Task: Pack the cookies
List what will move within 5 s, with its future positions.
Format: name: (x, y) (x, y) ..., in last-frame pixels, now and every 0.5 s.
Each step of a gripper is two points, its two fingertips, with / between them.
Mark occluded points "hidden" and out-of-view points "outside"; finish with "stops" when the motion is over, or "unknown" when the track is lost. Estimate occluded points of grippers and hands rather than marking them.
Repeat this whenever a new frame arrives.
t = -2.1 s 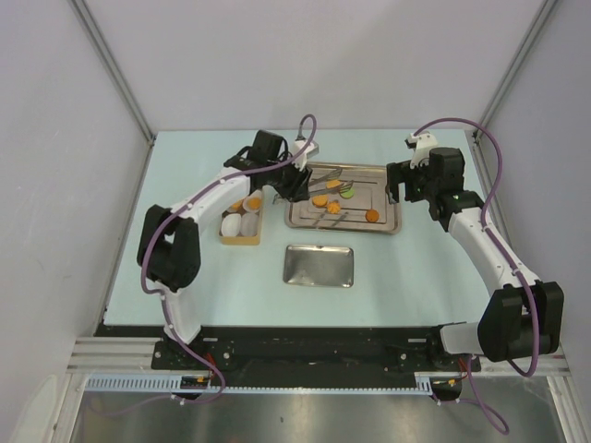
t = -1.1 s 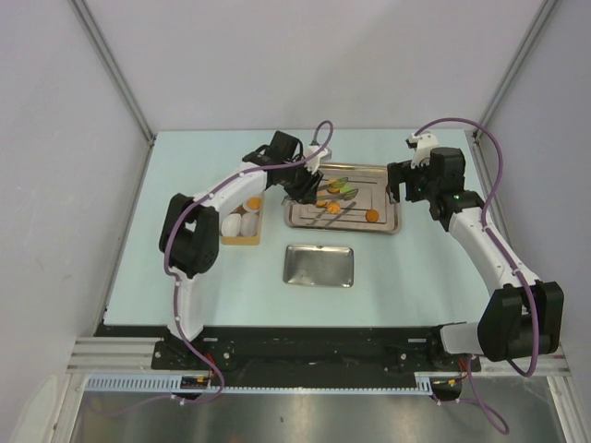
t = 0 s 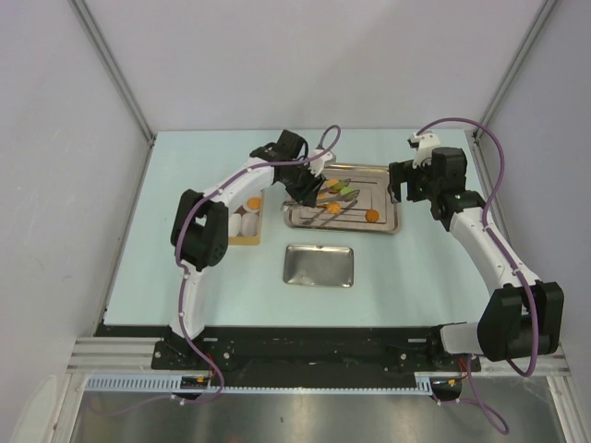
metal tongs: (321, 197) (319, 203) (318, 201) (318, 197) (314, 197) (299, 193) (267, 197) (227, 209) (205, 226) (202, 236) (199, 240)
green round cookie: (347, 192) (348, 194) (348, 194) (347, 191) (344, 192) (329, 185) (296, 183) (256, 189) (235, 205) (231, 218) (229, 223)
robot's left gripper: (309, 198)/(315, 206) (305, 205)/(311, 212) (306, 203)/(311, 209) (307, 198)/(312, 203) (304, 199)/(308, 204) (286, 196)/(291, 201) (257, 197)/(262, 201) (216, 211)/(222, 214) (194, 232)/(201, 235) (192, 242)/(198, 246) (189, 247)/(195, 250)

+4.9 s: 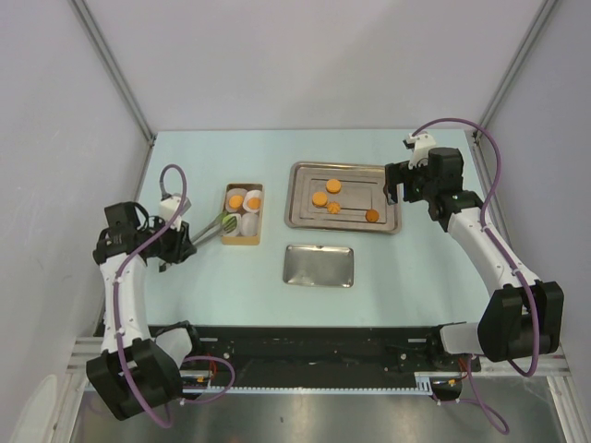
metal tongs: (199, 240) (199, 242) (199, 239) (200, 237) (212, 214) (252, 206) (277, 203) (283, 202) (288, 201) (290, 203) (292, 206)
robot's left gripper: (188, 246)/(195, 249) (188, 248)/(195, 252) (186, 246)/(197, 251) (189, 244)/(199, 249) (198, 222)/(208, 227) (243, 212)/(251, 218) (266, 207)/(273, 213) (275, 203)/(283, 209) (278, 204)/(286, 210) stops

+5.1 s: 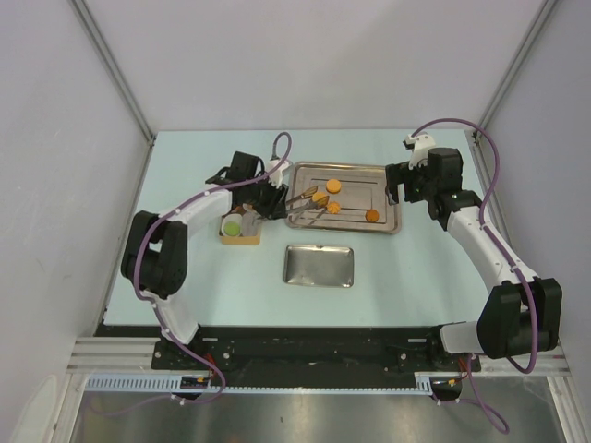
metal tongs: (292, 207) (293, 206) (290, 209) (282, 205) (260, 205) (224, 217) (215, 227) (216, 234) (217, 237) (217, 237) (215, 232)
orange round cookie: (319, 198) (319, 198) (317, 200) (310, 194) (289, 190) (252, 198) (244, 207) (246, 215) (248, 221) (250, 226) (250, 226)
robot's left gripper: (279, 209)/(287, 215) (280, 211)/(286, 216) (279, 213)/(284, 218) (275, 211)/(281, 216) (245, 197)/(252, 202) (210, 220)/(217, 223) (205, 236)/(212, 240) (206, 240)/(213, 244) stops

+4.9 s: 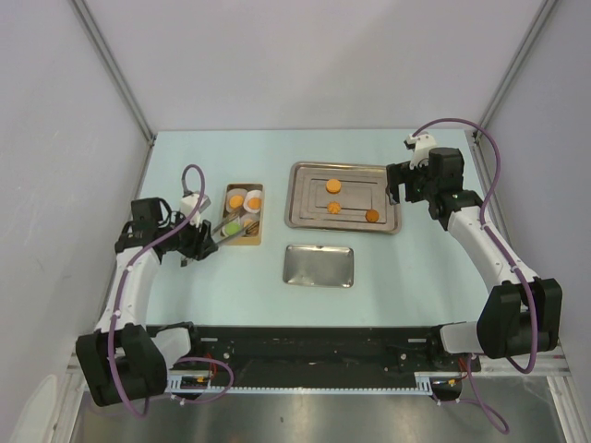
metal tongs: (217, 236) (210, 217) (197, 202) (193, 200) (194, 202) (195, 207) stops
robot's left gripper: (205, 240)/(217, 247) (199, 225)/(212, 231) (184, 206)/(198, 208) (184, 205)/(197, 205) (185, 207)/(198, 207) (186, 217)/(199, 218) (184, 220)/(201, 221) (174, 205)/(195, 206) (202, 200)/(226, 210) (213, 207)/(238, 221) (215, 210)/(239, 224)
robot's right gripper: (388, 190)/(418, 181) (388, 190)/(418, 181) (388, 190)/(418, 181) (388, 190)/(418, 181) (388, 189)/(418, 181) (388, 190)/(418, 181) (388, 190)/(418, 181) (384, 191)/(414, 182) (364, 217)/(386, 212) (348, 247)/(366, 238) (349, 260)/(358, 254)

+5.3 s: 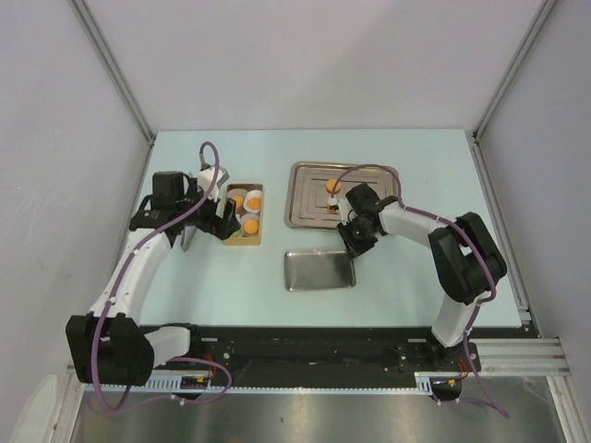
tin lid with yellow bear-print top and silver underside: (319, 269) (323, 274) (322, 252) (319, 225) (317, 225) (319, 216) (321, 208) (317, 197) (309, 190) (305, 199) (310, 207)
robot's left gripper: (216, 211)/(240, 225) (219, 213)/(242, 229) (256, 213)/(269, 236) (286, 196)/(296, 222) (301, 204)/(309, 224) (306, 216)/(306, 216) (310, 200)/(310, 200) (311, 177)/(311, 177) (301, 183)/(301, 184) (298, 196)/(298, 196) (302, 208)/(302, 208)
robot's right gripper: (350, 259)/(353, 257) (345, 256)/(345, 256) (342, 212)/(342, 212) (342, 193)/(342, 193) (343, 189)/(343, 189) (346, 191)/(347, 191) (354, 183)/(379, 167) (396, 156)/(417, 148) (384, 172)/(393, 165) (356, 188)/(363, 180) (339, 187)/(344, 176)

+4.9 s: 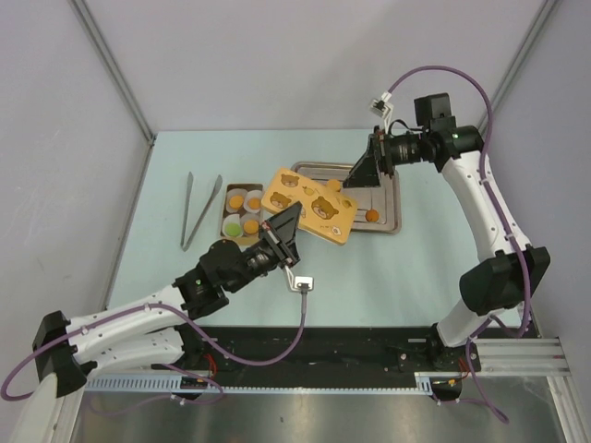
tin lid with yellow bear-print top and silver underside: (309, 206) (312, 211) (312, 217) (309, 222) (308, 220) (306, 202) (298, 179) (281, 177) (263, 180) (250, 193) (239, 195)
robot's left gripper: (301, 205)/(301, 205) (304, 212)/(304, 212) (303, 215)/(303, 215) (301, 220)/(300, 221) (295, 215)/(290, 222) (270, 195)/(272, 213) (215, 172)/(234, 195) (204, 177)/(229, 188) (213, 179)/(235, 183) (214, 175)/(236, 178) (213, 188)/(235, 191)
robot's right gripper: (343, 184)/(349, 173) (327, 200)/(327, 187) (317, 217)/(313, 202) (314, 223)/(310, 212) (311, 219)/(310, 217) (314, 199)/(314, 198) (298, 174)/(298, 173) (284, 164)/(285, 164) (262, 173)/(263, 174) (252, 186)/(253, 187) (242, 186)/(243, 187)

